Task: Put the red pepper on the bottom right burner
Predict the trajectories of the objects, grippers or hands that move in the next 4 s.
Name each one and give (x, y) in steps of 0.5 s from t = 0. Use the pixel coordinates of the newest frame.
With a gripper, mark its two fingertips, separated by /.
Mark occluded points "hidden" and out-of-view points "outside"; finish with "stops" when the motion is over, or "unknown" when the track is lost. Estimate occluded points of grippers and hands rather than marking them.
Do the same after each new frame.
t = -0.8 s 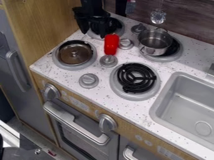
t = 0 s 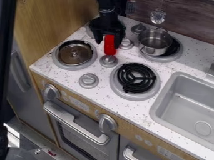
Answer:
red pepper: (111, 44) (113, 43) (114, 41) (115, 40) (114, 40) (112, 41) (107, 36) (112, 43) (126, 62)
robot gripper: (99, 44)/(116, 48) (105, 45)/(122, 48) (105, 48)/(123, 51) (106, 48)/(124, 49) (105, 48)/(123, 47) (103, 48)/(120, 48) (98, 43)/(114, 44) (101, 50)/(119, 52) (114, 66)/(133, 71)

